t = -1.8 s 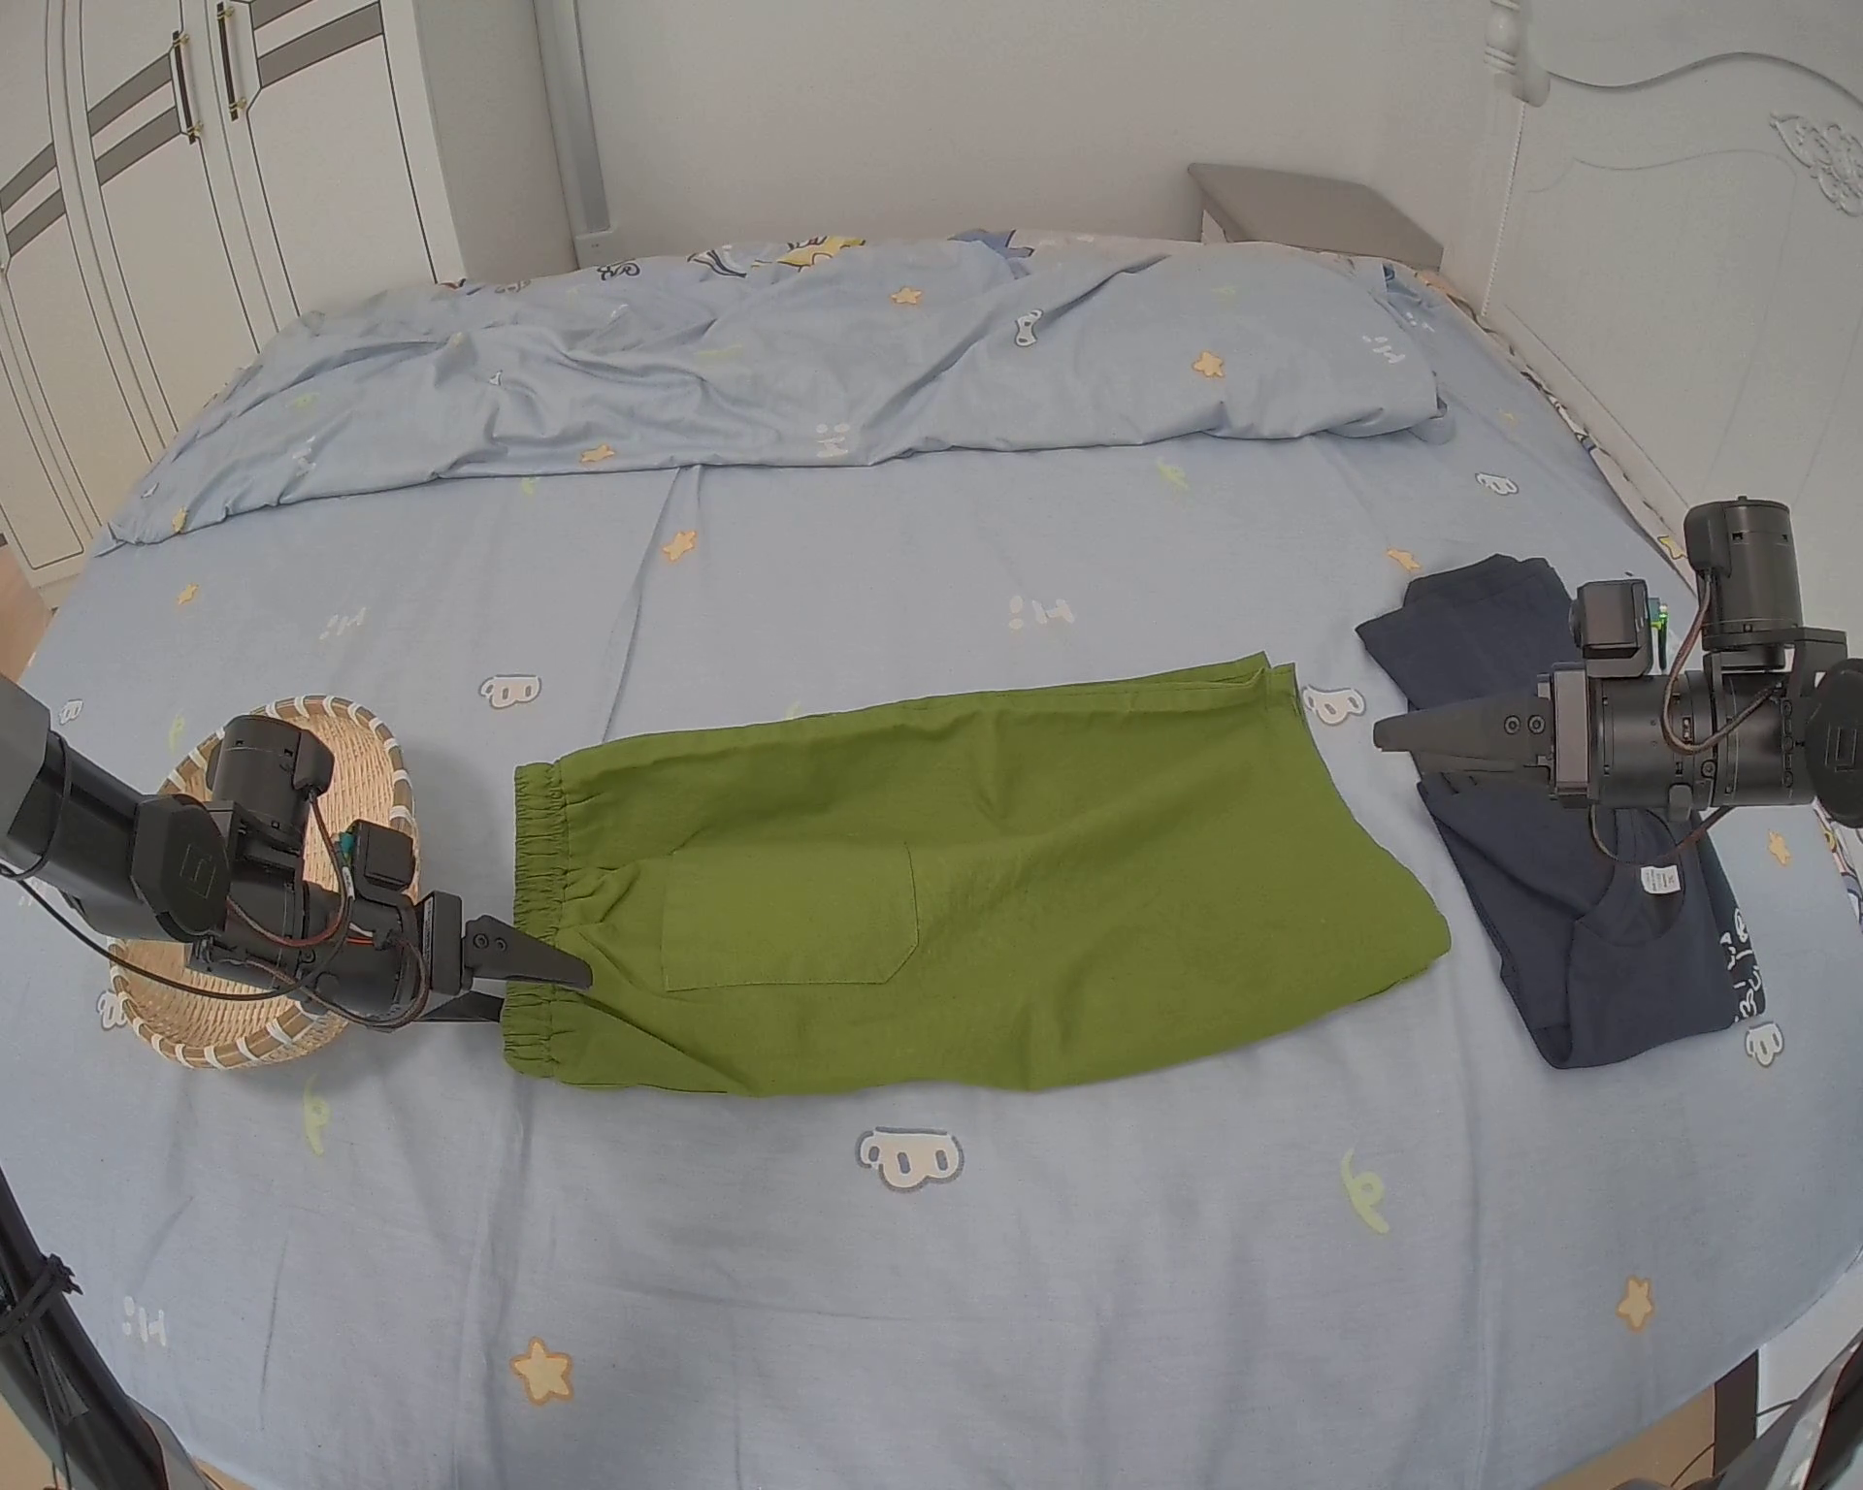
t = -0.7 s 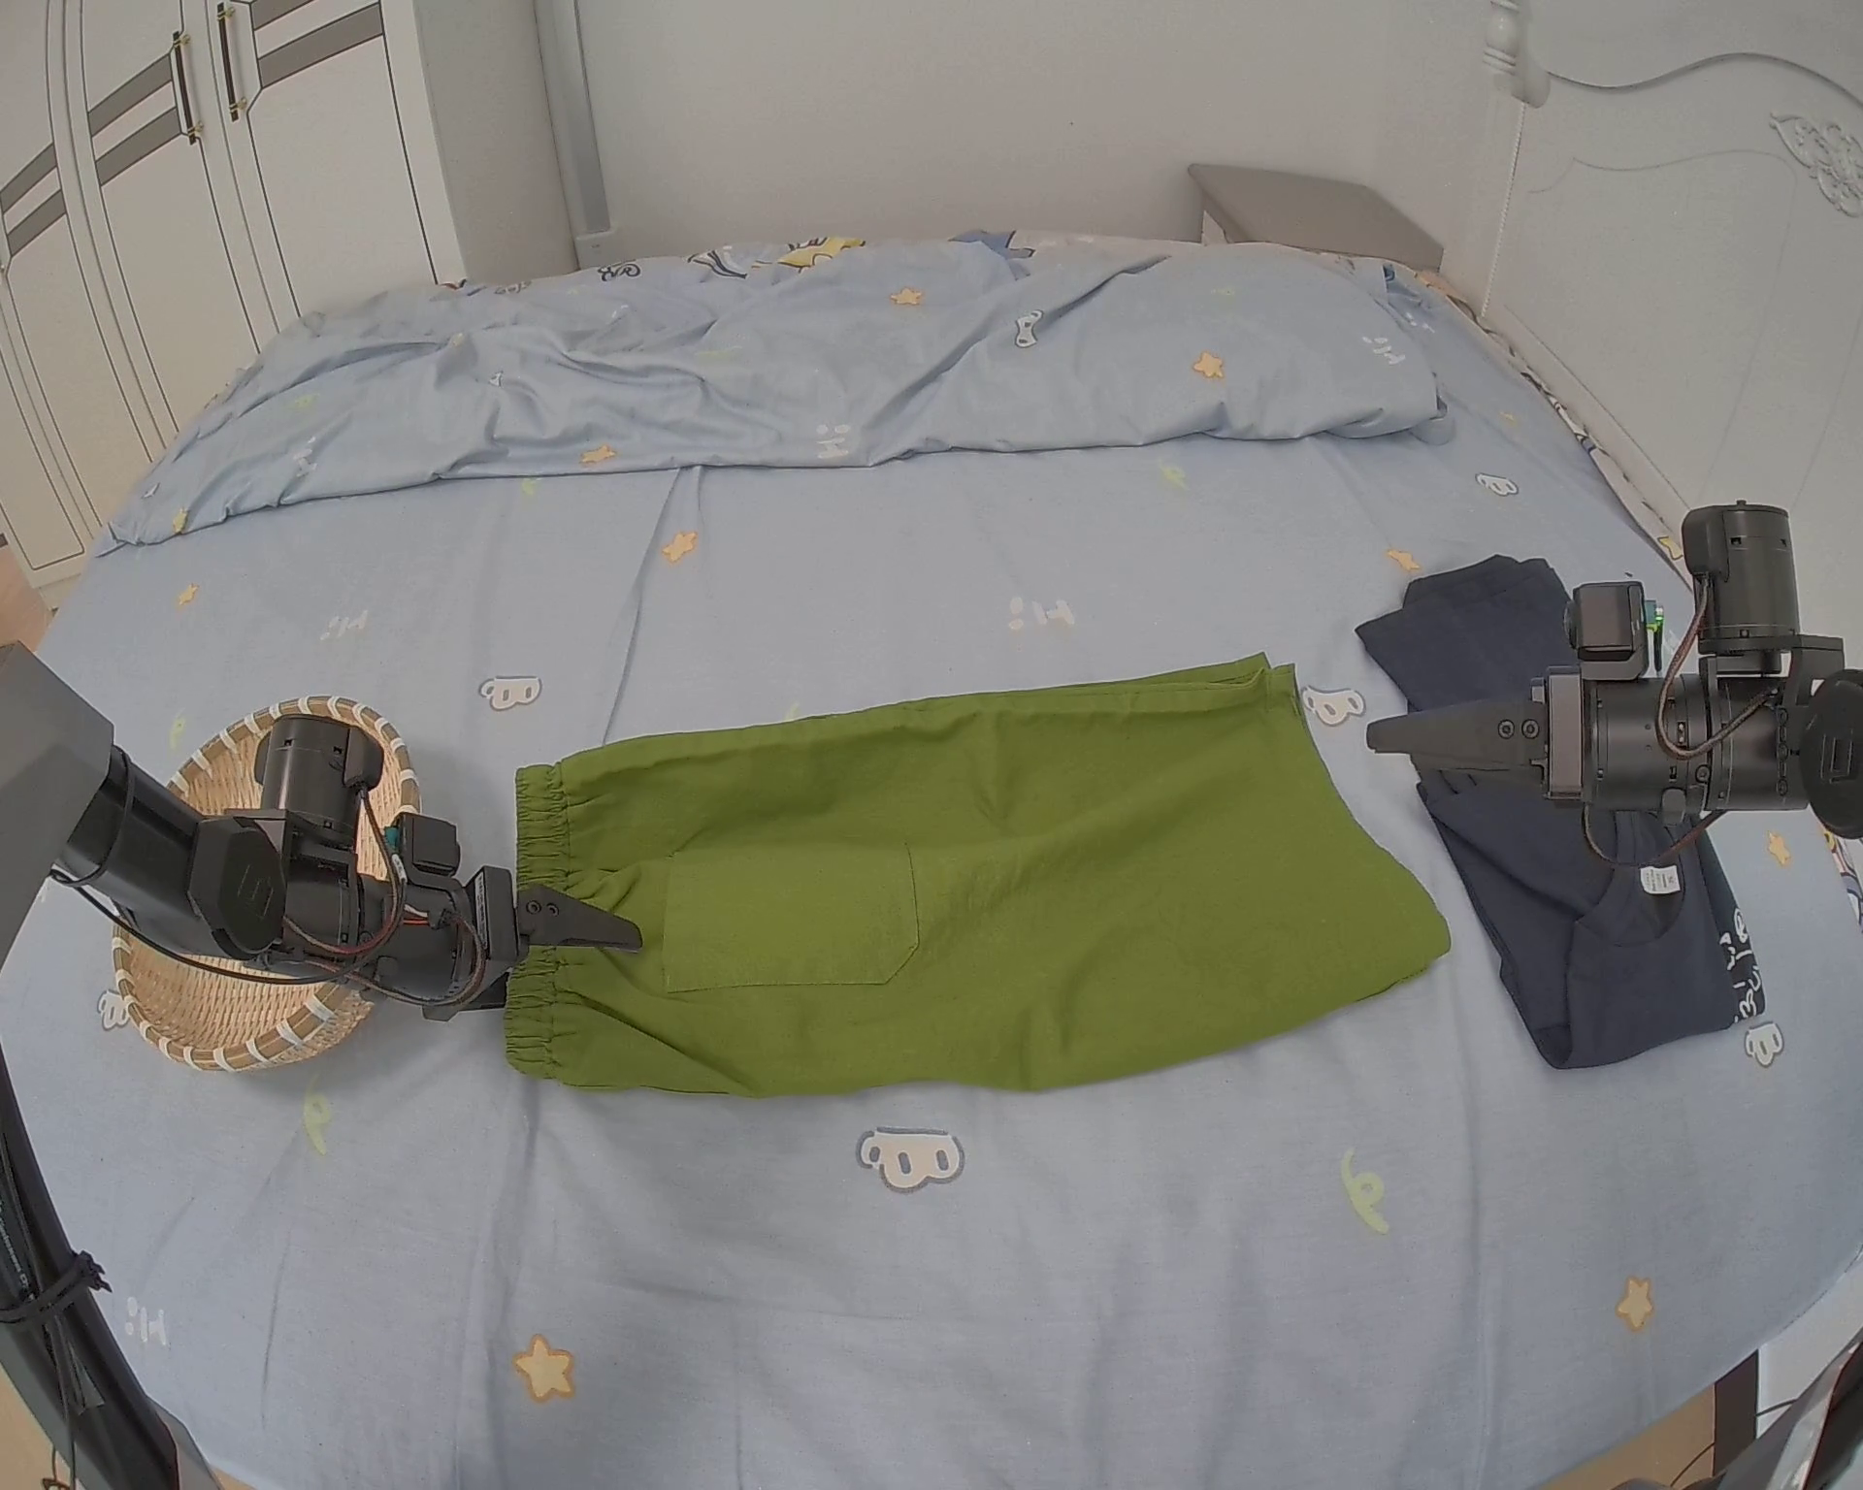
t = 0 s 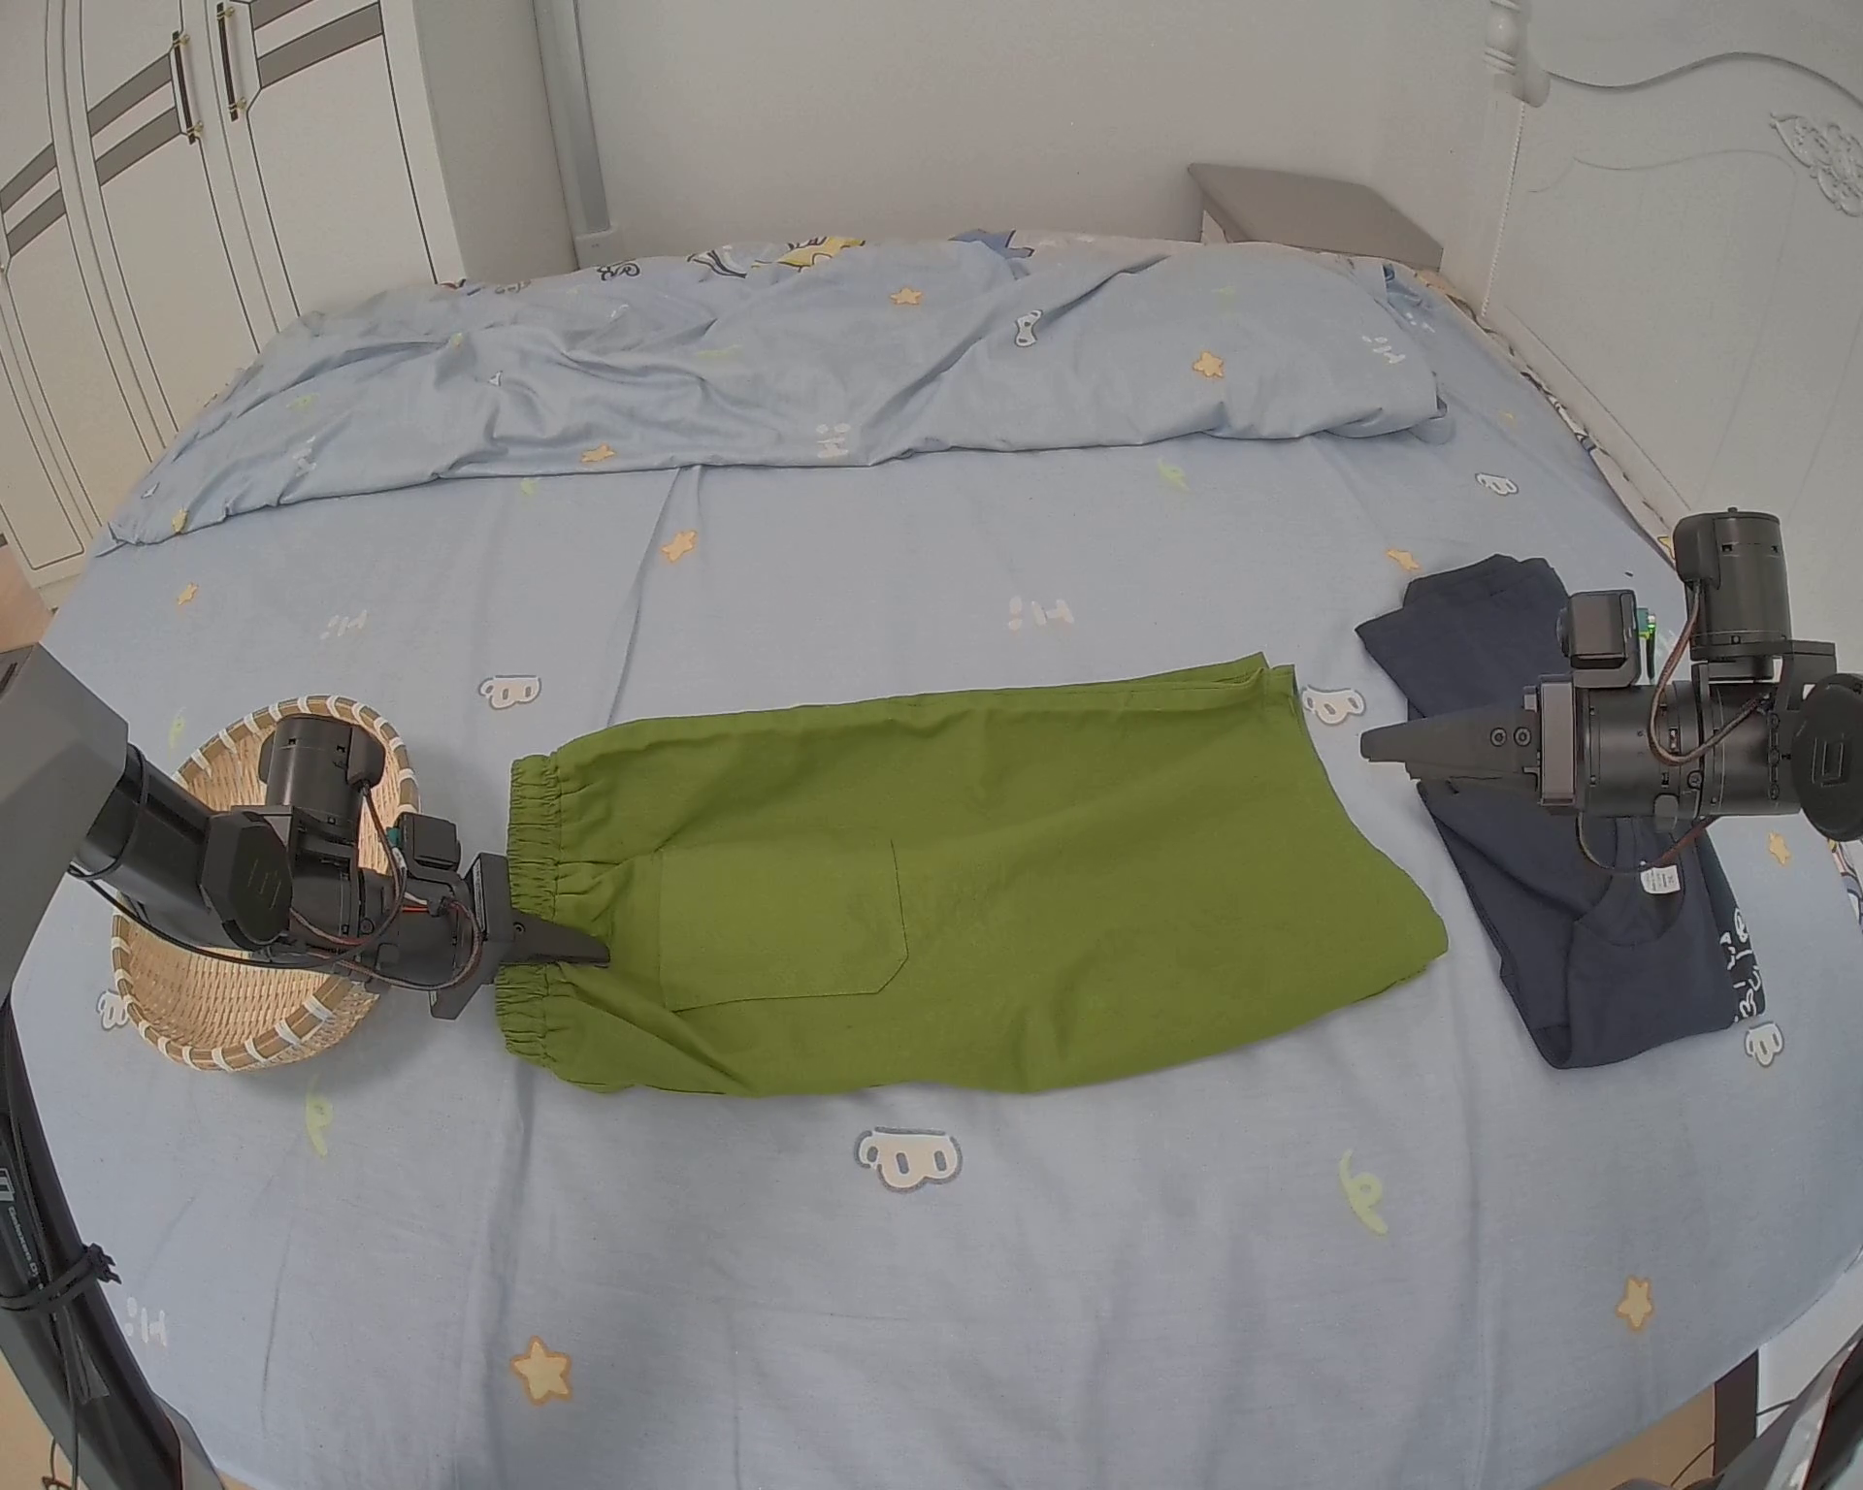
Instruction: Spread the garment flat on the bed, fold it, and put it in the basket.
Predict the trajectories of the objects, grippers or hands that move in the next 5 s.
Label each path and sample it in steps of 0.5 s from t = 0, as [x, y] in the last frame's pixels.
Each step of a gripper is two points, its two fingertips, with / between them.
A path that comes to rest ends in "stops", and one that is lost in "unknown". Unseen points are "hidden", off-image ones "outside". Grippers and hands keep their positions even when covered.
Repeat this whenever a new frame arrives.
green shorts: [969, 885] [958, 879] [952, 876] [952, 876] [952, 879] [955, 882] [969, 987] [972, 1214] [926, 1252] [867, 1243] [831, 1221]
robot's left gripper: [584, 954]/[592, 945] [566, 930]/[576, 919] [561, 916]/[571, 905] [566, 918]/[576, 907] [565, 918]/[576, 908] [561, 929]/[571, 918] [537, 1001]/[549, 991] [506, 1224]/[518, 1218] [483, 1280]/[495, 1277] [377, 1209]/[394, 1209] [363, 1119]/[384, 1120]
robot's right gripper: [1359, 749]/[1401, 764] [1351, 793]/[1400, 816] [1337, 859]/[1389, 890] [1303, 907]/[1358, 938] [1315, 918]/[1351, 940] [1343, 919]/[1347, 922] [1393, 1030]/[1398, 1032] [1422, 1298]/[1426, 1297] [1389, 1366]/[1432, 1334] [1439, 1077]/[1496, 1069] [1446, 946]/[1500, 948]

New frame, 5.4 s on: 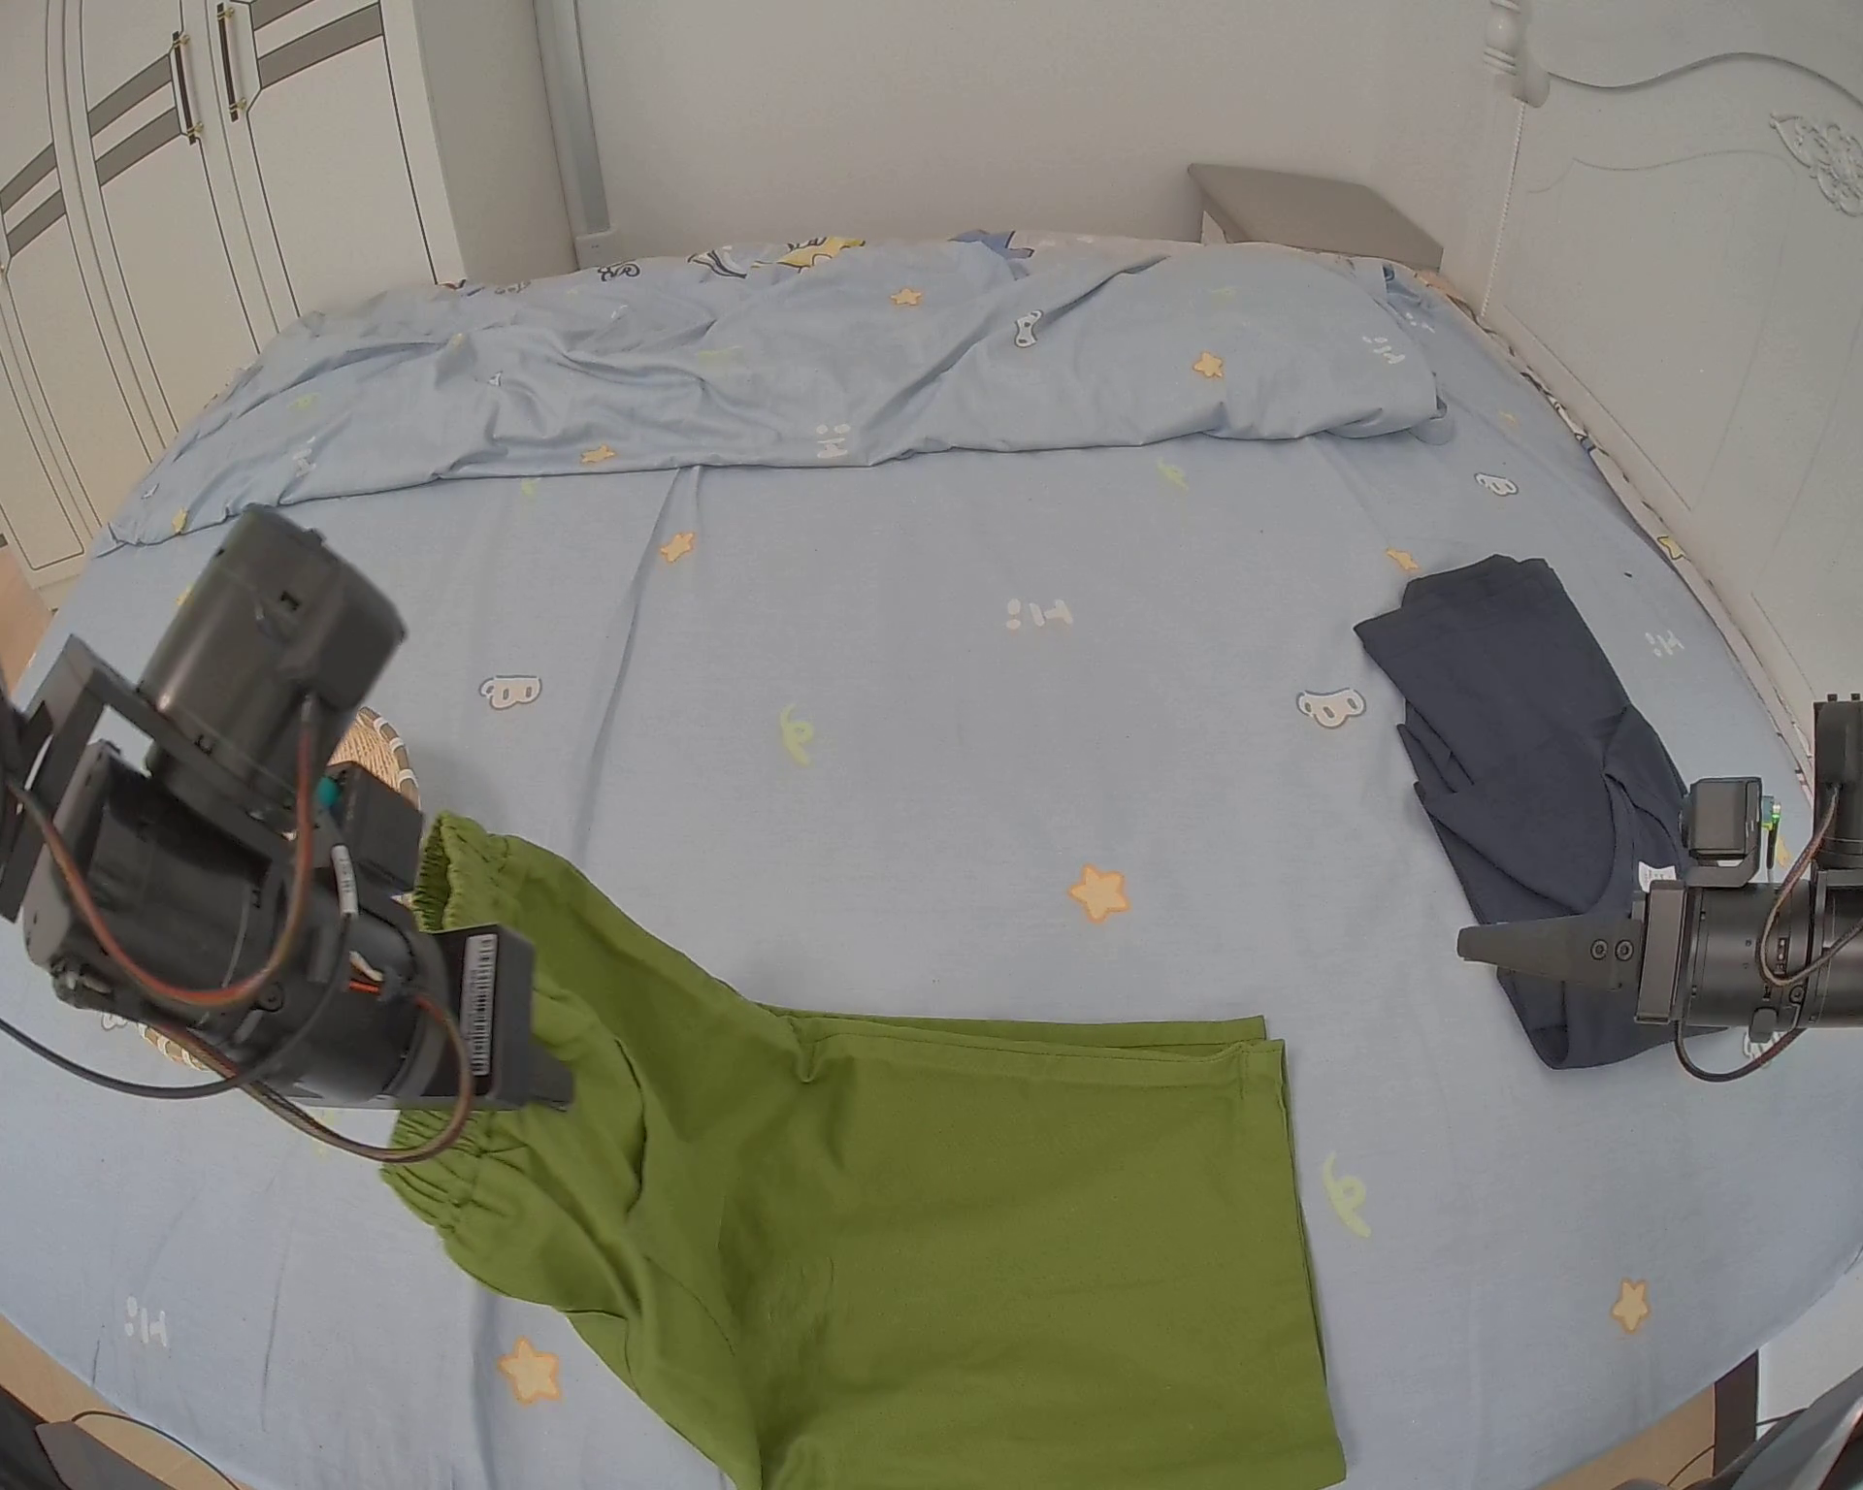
green shorts: [882, 1216] [937, 1230] [992, 1243] [1036, 1254] [1055, 1257] [1059, 1257] [1065, 1258] [1073, 1260] stops
robot's left gripper: [530, 1072]/[559, 1071] [824, 1148]/[862, 1154] [1041, 1243]/[1082, 1254] [1160, 1277]/[1203, 1289] [1213, 1242]/[1467, 1269] [905, 1128]/[1117, 1101] [774, 1138]/[901, 1106] [777, 1204]/[898, 1173] [833, 1272]/[961, 1250] [896, 1297]/[1030, 1273] [991, 1300]/[1007, 1296]
robot's right gripper: [1454, 946]/[1505, 945] [1447, 960]/[1500, 955] [1449, 968]/[1504, 964] [1441, 978]/[1501, 973] [1433, 990]/[1493, 984] [1331, 1126]/[1392, 1078] [1150, 1381]/[1222, 1285] [1150, 1479]/[1223, 1390] [1200, 1428]/[1274, 1358] stops

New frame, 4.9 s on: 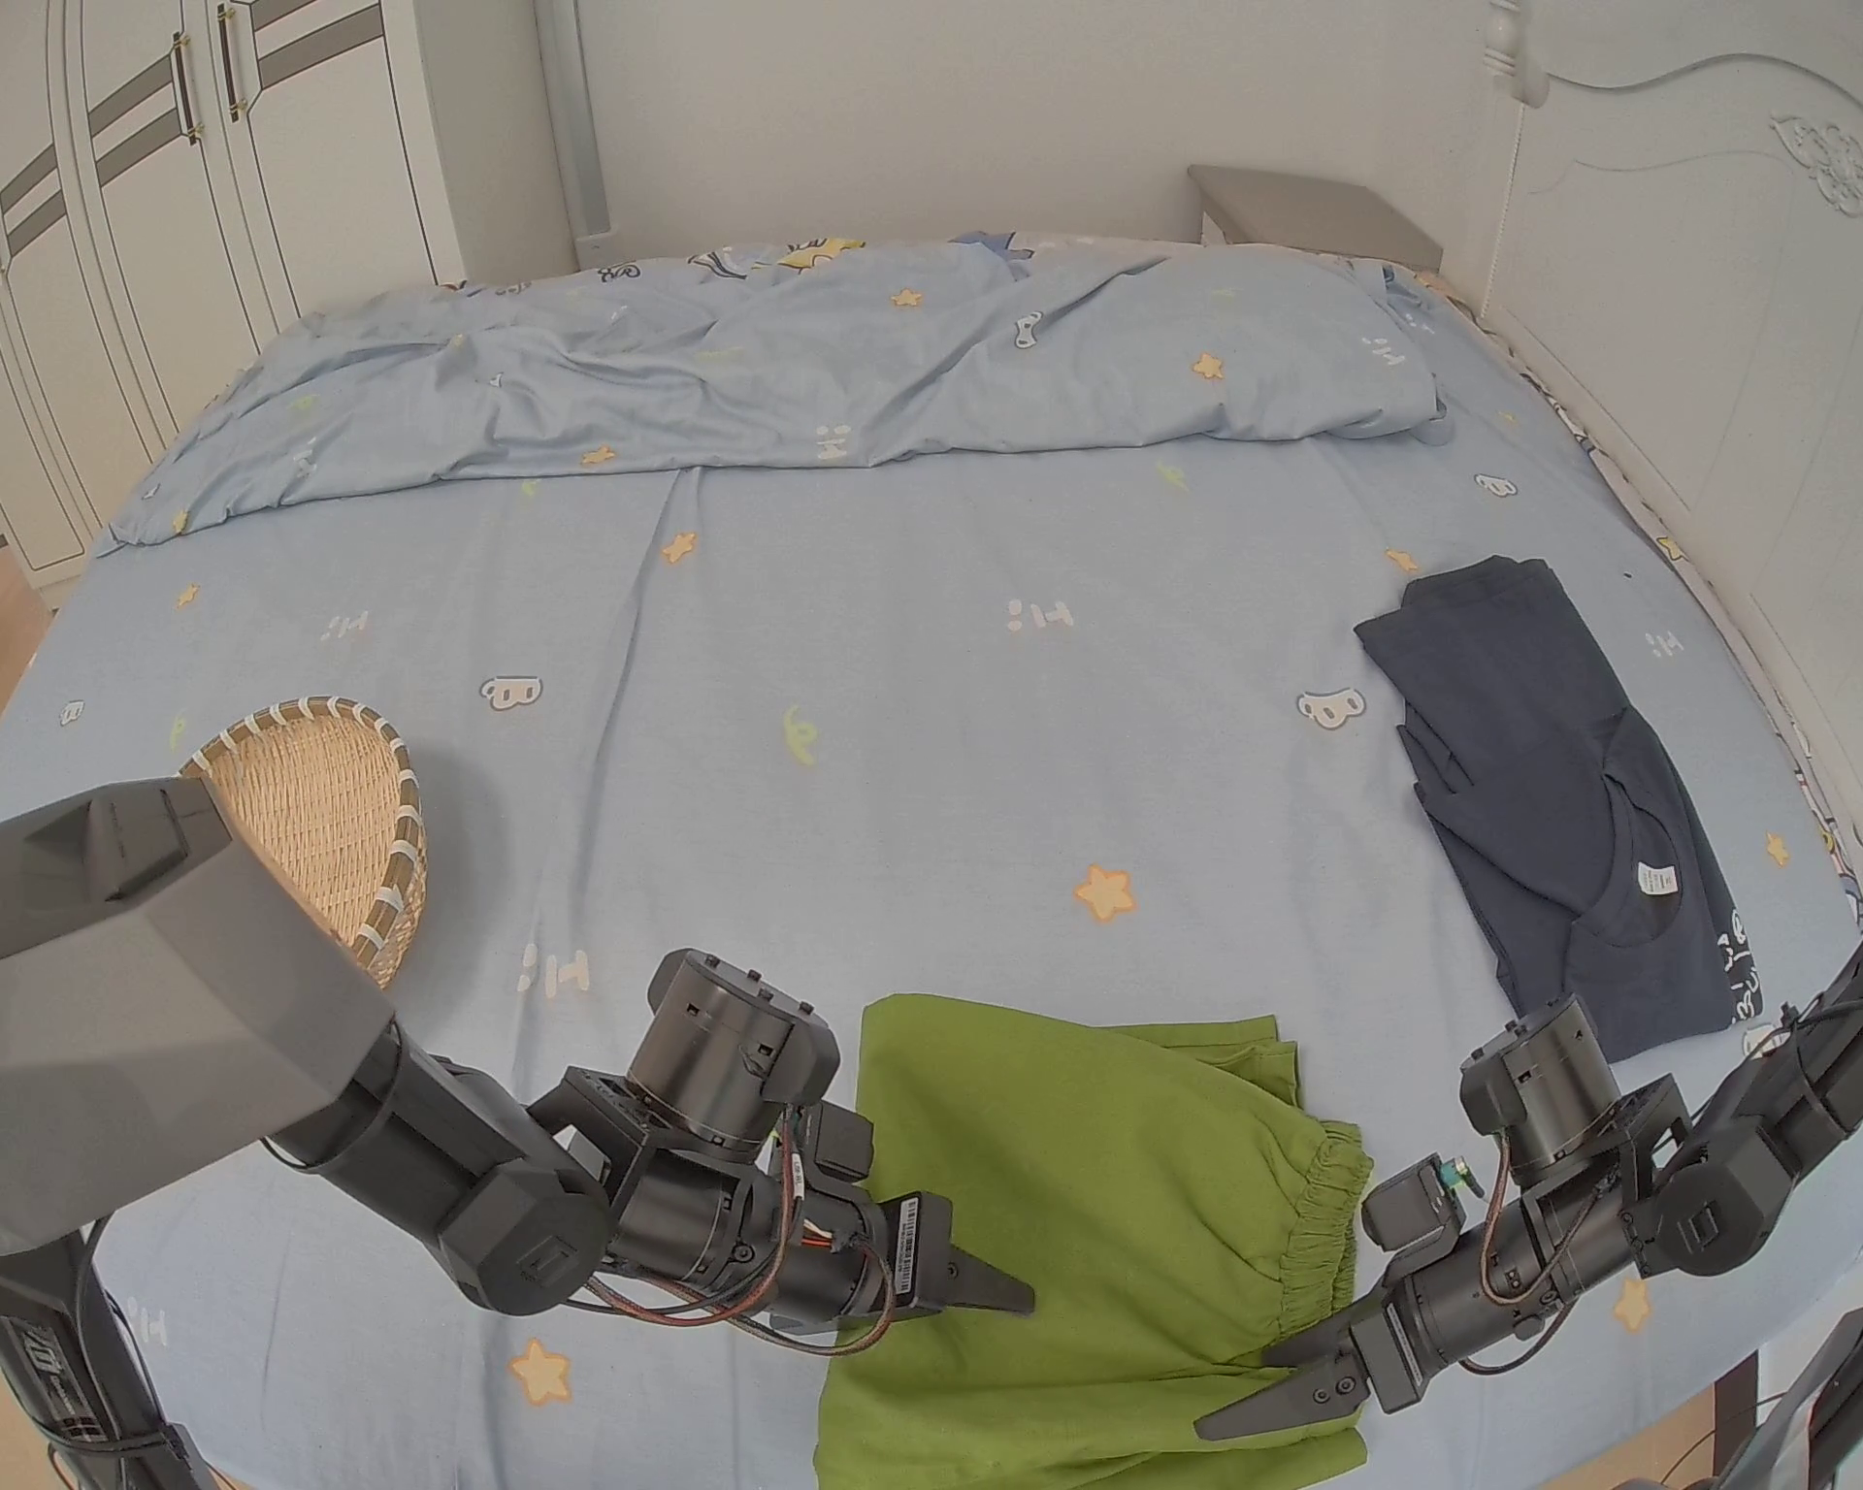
green shorts: [1086, 1260] [1065, 1240] [879, 1152] [785, 1130] [742, 1107] [696, 1009] [602, 838] [513, 782] [493, 810] [490, 859] [489, 892]
robot's left gripper: [971, 1300]/[1023, 1290] [963, 1273]/[975, 1270] [797, 1142]/[810, 1138] [720, 1085]/[734, 1081] [736, 1103]/[750, 1100] [710, 1000]/[724, 1003] [588, 784]/[600, 784] [442, 643]/[453, 640] [374, 830]/[383, 824] [377, 925]/[386, 918] [409, 986]/[418, 979]
robot's right gripper: [1196, 1425]/[1262, 1358] [1222, 1305]/[1289, 1254] [1326, 1035]/[1380, 1023] [1355, 992]/[1403, 983] [1359, 990]/[1406, 980] [1366, 987]/[1412, 975] [1365, 981]/[1412, 971] [1369, 980]/[1415, 969] [1371, 995]/[1414, 979] [1362, 1015]/[1406, 993] [1356, 1027]/[1401, 1002]

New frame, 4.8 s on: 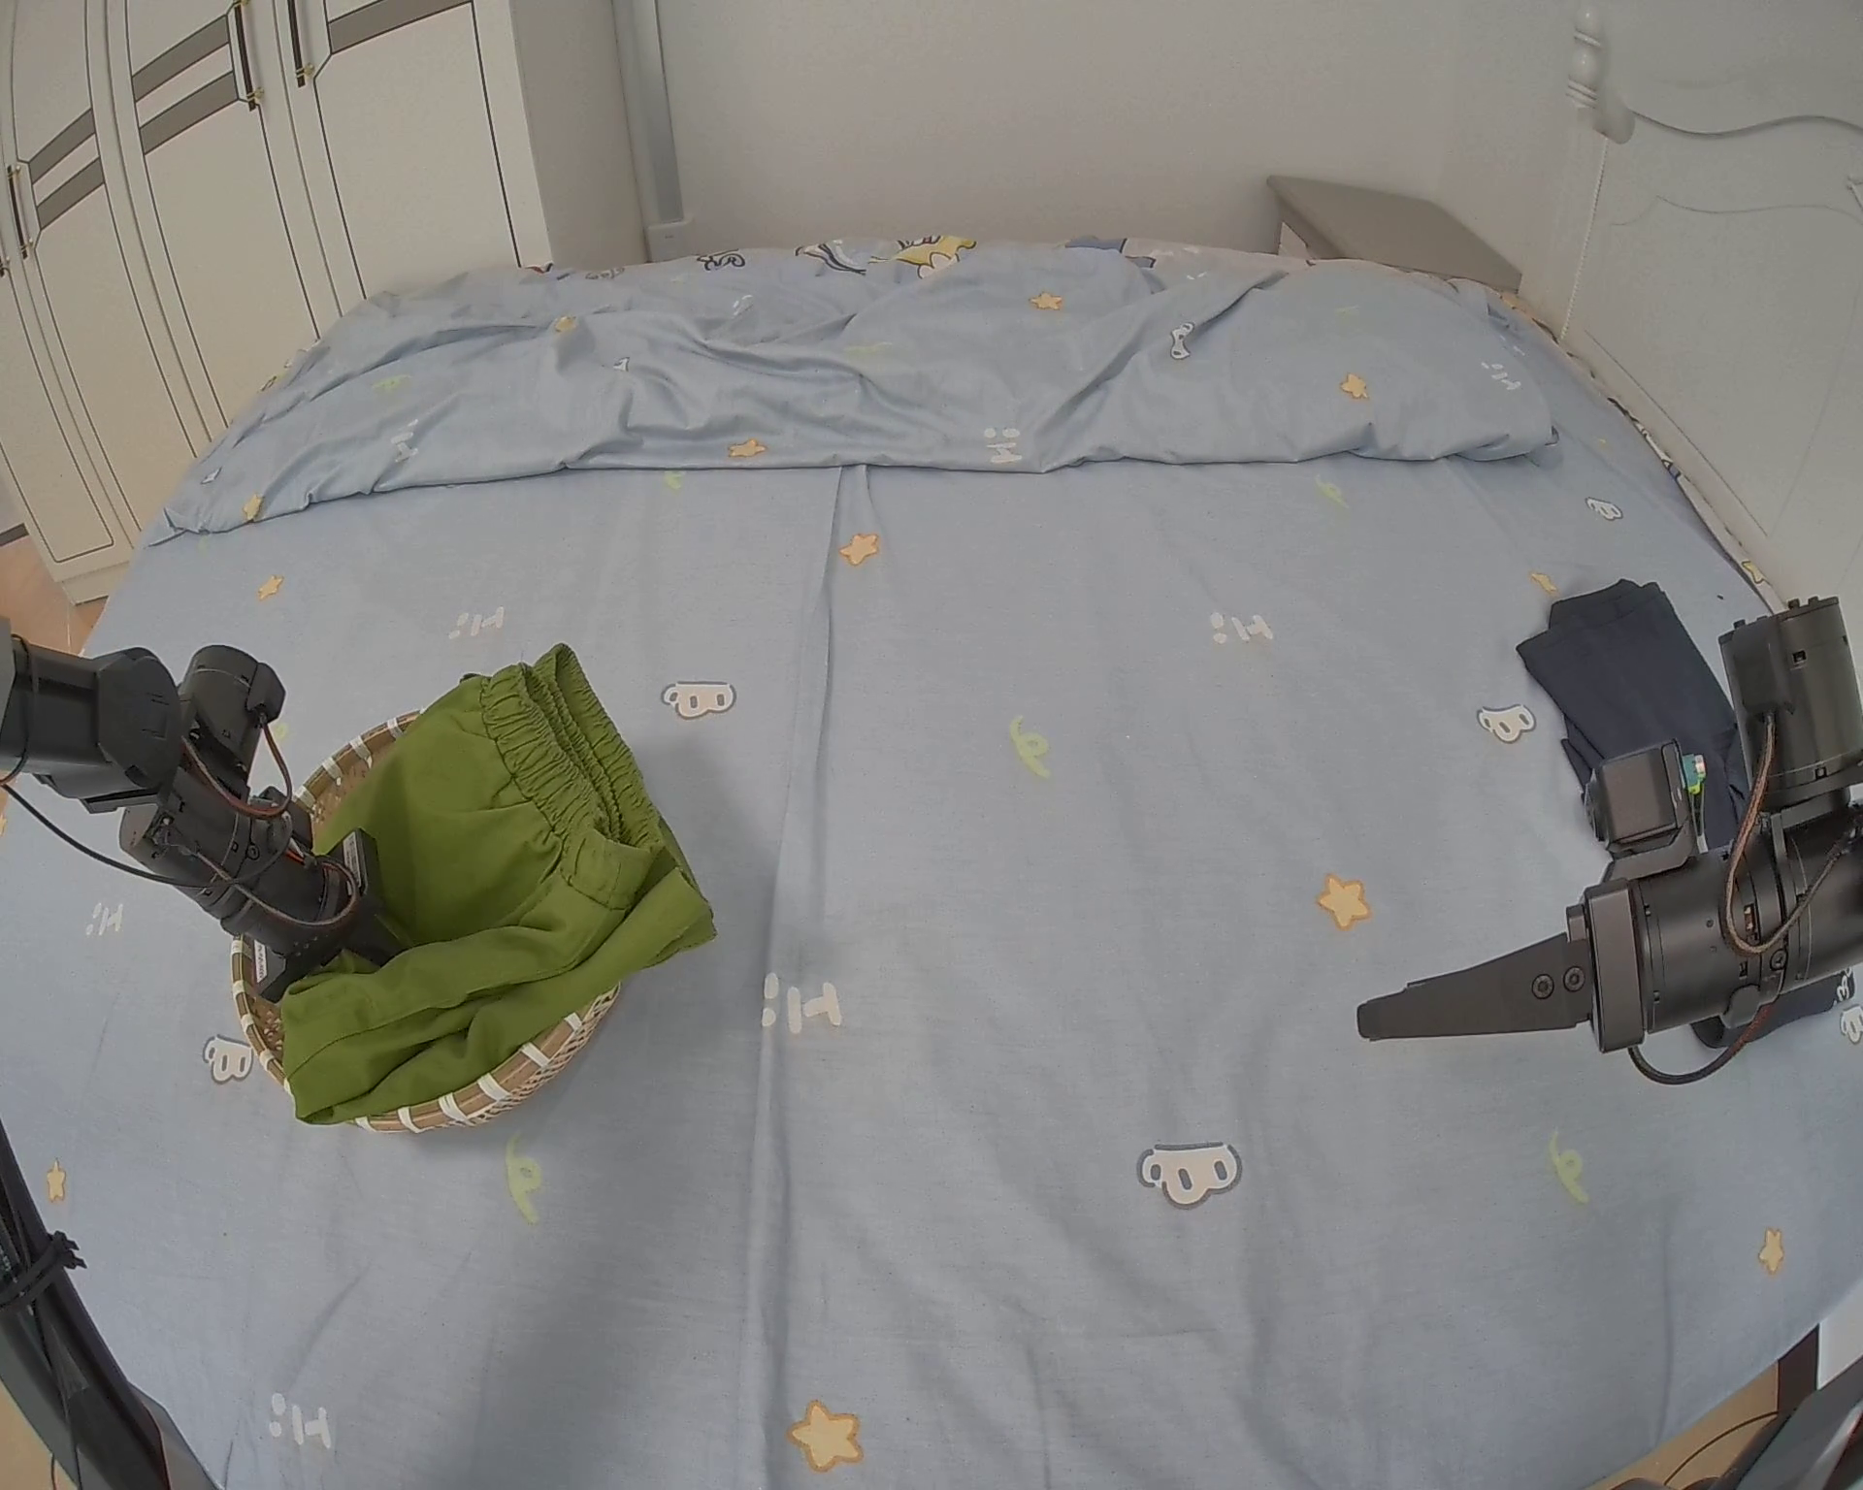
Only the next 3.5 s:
robot's left gripper: [401, 974]/[409, 967] [407, 1005]/[417, 997] [297, 986]/[404, 912] [207, 929]/[331, 844] [24, 1031]/[110, 975] [41, 1237]/[116, 1237] [96, 1248]/[230, 1335] [95, 1252]/[229, 1335]
robot's right gripper: [1357, 1024]/[1402, 1001] [1352, 1031]/[1398, 1005] [1354, 1031]/[1398, 1005] [1442, 1062]/[1477, 1002] [1656, 1293]/[1671, 1145] [1725, 1391]/[1769, 1241] [1724, 1283]/[1809, 1194] [1753, 1246]/[1852, 1176]

